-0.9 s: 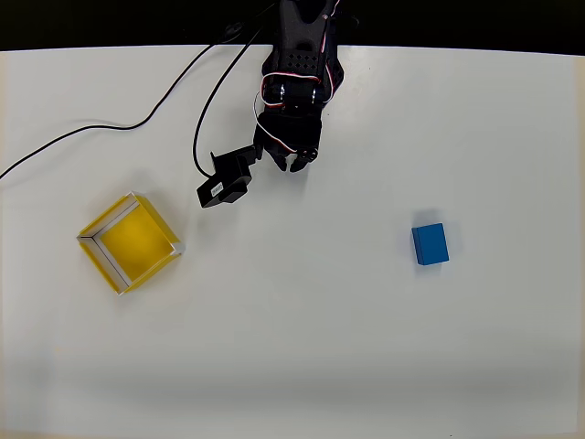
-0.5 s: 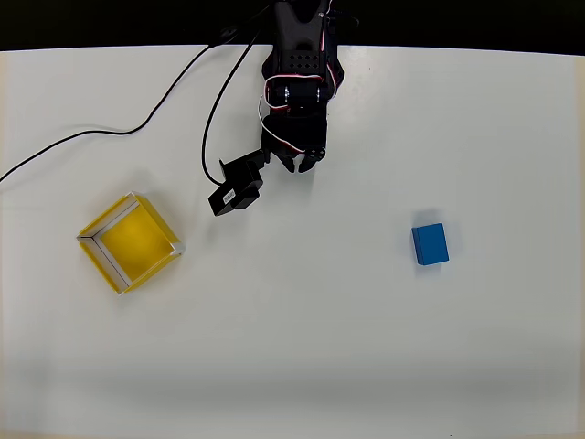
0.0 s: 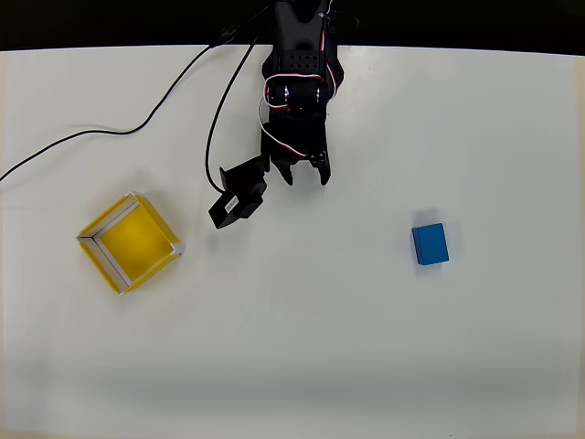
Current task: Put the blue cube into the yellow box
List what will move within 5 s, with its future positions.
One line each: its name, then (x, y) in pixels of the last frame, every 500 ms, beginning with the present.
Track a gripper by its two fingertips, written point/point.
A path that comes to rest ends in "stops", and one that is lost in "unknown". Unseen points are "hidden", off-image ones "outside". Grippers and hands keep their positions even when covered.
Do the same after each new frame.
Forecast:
blue cube: (430, 244) (430, 244) (430, 244) (430, 244) (430, 244) (431, 244) (414, 244) (321, 249) (228, 254) (169, 253) (133, 249)
gripper: (292, 183)/(315, 184) (322, 239)/(373, 234) (382, 278)/(438, 272) (403, 262)/(456, 261) (415, 249)/(463, 245) (416, 245)/(448, 242) (416, 244)/(439, 240) (348, 289)/(374, 287) (215, 269)/(241, 277) (138, 250)/(161, 265) (121, 248)/(142, 263)

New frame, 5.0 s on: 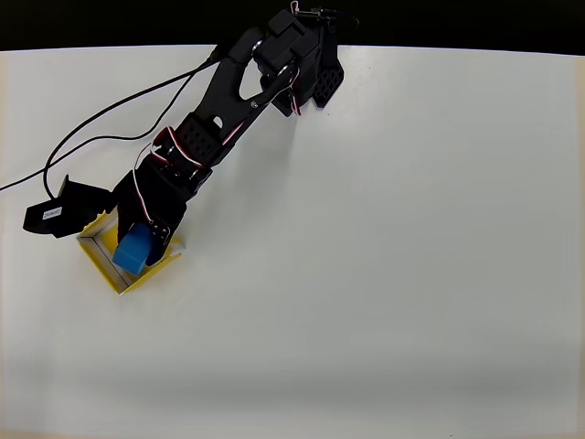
blue cube: (133, 249) (131, 241) (120, 240) (127, 246) (133, 252) stops
gripper: (121, 248)/(142, 263) (120, 236)/(139, 252) (111, 234)/(128, 250) (99, 240)/(120, 263) (121, 256)/(132, 265) (271, 240)/(272, 240) (281, 199)/(281, 199) (285, 179)/(285, 179) (286, 170)/(286, 170) stops

